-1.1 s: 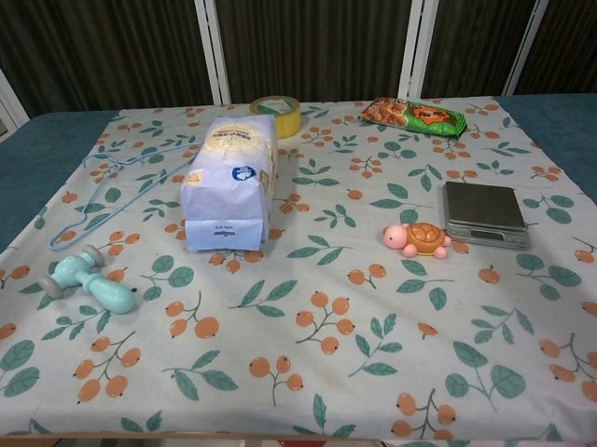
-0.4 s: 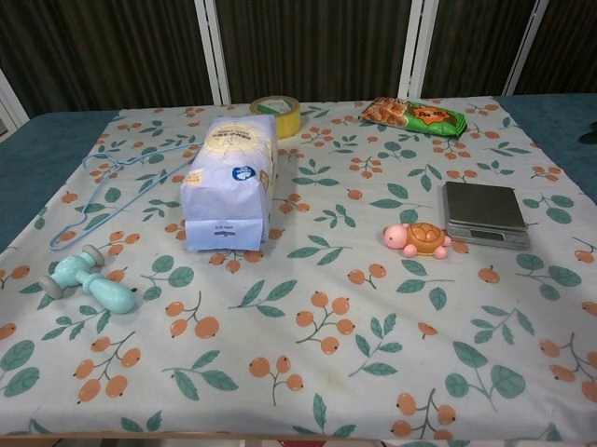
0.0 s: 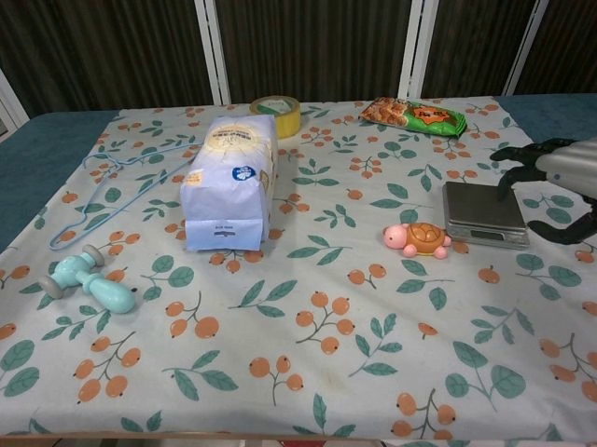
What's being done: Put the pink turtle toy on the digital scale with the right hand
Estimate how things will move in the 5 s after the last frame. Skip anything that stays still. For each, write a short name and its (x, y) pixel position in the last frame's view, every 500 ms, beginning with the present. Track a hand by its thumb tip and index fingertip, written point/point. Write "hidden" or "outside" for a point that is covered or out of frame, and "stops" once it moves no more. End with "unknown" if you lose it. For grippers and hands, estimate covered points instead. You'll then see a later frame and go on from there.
pink turtle toy with orange shell: (417, 239) (417, 239) (417, 239) (417, 239) (417, 239) (417, 239) (417, 239) (420, 234) (430, 219) (472, 186) (484, 189)
right robot hand: (530, 224)/(500, 197) (502, 233)/(479, 212) (485, 241)/(465, 222) (476, 245)/(458, 229) (477, 240)/(455, 220) (484, 228)/(455, 197) (467, 233)/(428, 168) (435, 250)/(404, 198) (431, 235)/(421, 204) (485, 201)/(467, 169) (523, 196)/(499, 139)

